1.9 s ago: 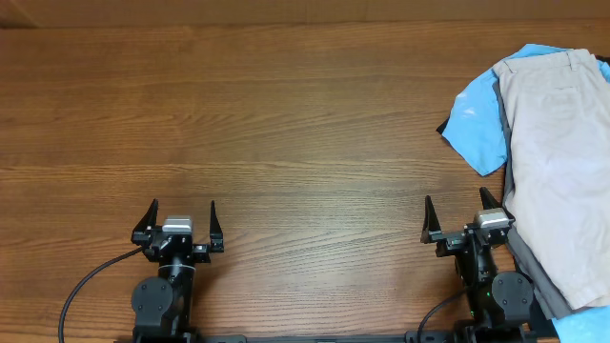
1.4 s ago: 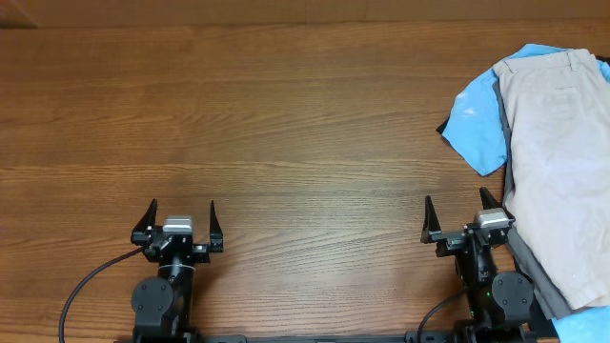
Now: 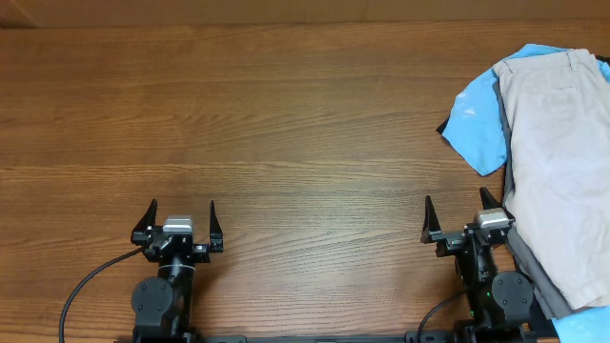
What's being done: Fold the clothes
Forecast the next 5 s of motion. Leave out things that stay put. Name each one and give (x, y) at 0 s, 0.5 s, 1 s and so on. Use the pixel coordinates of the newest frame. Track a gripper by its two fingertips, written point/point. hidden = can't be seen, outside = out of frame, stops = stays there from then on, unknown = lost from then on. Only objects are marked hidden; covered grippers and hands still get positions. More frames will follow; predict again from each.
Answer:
robot's right gripper: (428, 198)/(480, 189) (428, 198)/(480, 189) (428, 198)/(480, 189) (428, 198)/(480, 189) (428, 198)/(480, 189) (428, 197)/(479, 190) (445, 192)/(494, 188) (483, 166)/(543, 168) (467, 131)/(529, 140) (466, 145)/(528, 151) (489, 129)/(536, 135)

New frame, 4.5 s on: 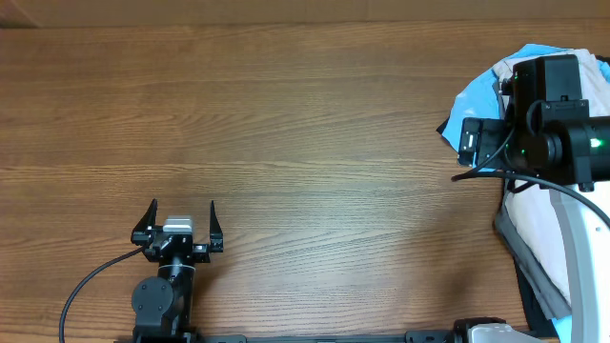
beige shorts: (566, 173) (566, 173) (566, 173) (566, 173) (566, 173) (566, 173) (564, 172) (557, 170) (551, 167) (455, 165) (370, 178)
robot's right gripper: (466, 145)/(528, 151) (489, 129)/(536, 135) (479, 102)/(520, 103) (501, 87)/(538, 88) (502, 106)/(535, 105) (500, 107)/(531, 106) (521, 109)/(537, 111) (524, 107)/(524, 107) (514, 86)/(514, 86) (363, 106)/(363, 106) (239, 204)/(255, 195)

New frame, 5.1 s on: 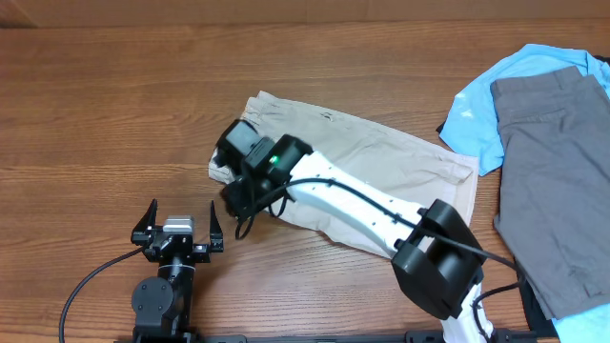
beige shorts: (355, 181) (355, 181) (355, 181) (355, 181) (355, 181) (355, 181) (355, 181) (355, 181) (355, 181) (347, 181) (335, 182)
robot's left gripper: (158, 201)/(211, 202) (158, 201)/(211, 202) (158, 201)/(211, 202) (158, 201)/(211, 202) (157, 200)/(210, 202) (196, 197)/(245, 214) (188, 176)/(240, 204) (218, 136)/(263, 126) (263, 159)/(264, 159) (256, 153)/(257, 153) (233, 173)/(234, 173)
robot's right gripper: (232, 211)/(252, 199) (308, 180)/(351, 175) (393, 135)/(438, 141) (397, 114)/(442, 122) stops

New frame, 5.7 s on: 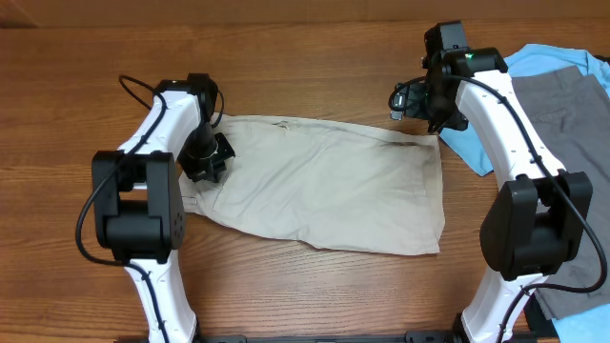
robot's left gripper: (215, 180)/(215, 180) (179, 158)/(209, 145) (188, 133)/(218, 122) (187, 125)/(219, 126) (197, 133)/(223, 134) (213, 131)/(216, 131) (209, 116)/(212, 116) (246, 144)/(247, 144) (260, 173)/(260, 173) (255, 166)/(258, 166) (255, 169)/(255, 169)

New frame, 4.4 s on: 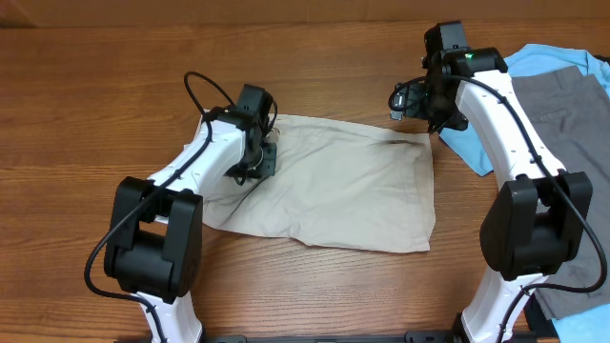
beige shorts: (312, 180) (312, 180) (312, 180) (312, 180) (312, 180) (312, 180) (312, 180) (312, 180) (312, 180) (309, 167) (307, 151)
robot's left gripper: (256, 171)/(256, 171) (255, 169)/(255, 169) (255, 169)/(255, 169) (255, 169)/(255, 169) (255, 168)/(256, 168) (254, 168)/(256, 168) (254, 168)/(257, 168) (254, 168)/(257, 168) (248, 166)/(248, 166) (239, 182)/(240, 182) (243, 208)/(244, 208)
robot's right gripper: (397, 114)/(442, 122) (397, 114)/(442, 122) (391, 139)/(428, 148) (403, 153)/(420, 158) (404, 144)/(423, 151) (395, 147)/(421, 147) (397, 155)/(412, 153) (397, 163)/(411, 160) (408, 160)/(408, 160) (401, 194)/(401, 194) (393, 220)/(393, 220)

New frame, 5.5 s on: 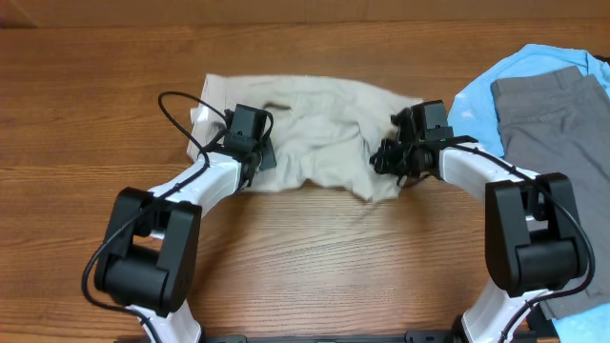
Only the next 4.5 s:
beige shorts: (304, 134) (304, 122) (307, 115) (305, 132) (302, 159) (302, 181) (299, 189) stops
robot's left gripper: (254, 156)/(255, 156) (250, 126)/(251, 126) (220, 125)/(221, 124) (204, 183)/(206, 183) (208, 230)/(209, 230) (211, 268)/(218, 266) (208, 307)/(245, 298) (241, 265)/(253, 263) (236, 287)/(251, 285) (230, 293)/(249, 289)
robot's right gripper: (374, 163)/(374, 163) (393, 136)/(393, 136) (405, 132)/(405, 132) (420, 191)/(420, 191) (421, 250)/(421, 250) (434, 269)/(434, 269) (424, 246)/(455, 258) (416, 229)/(416, 229) (415, 233)/(416, 233) (419, 229)/(419, 229)

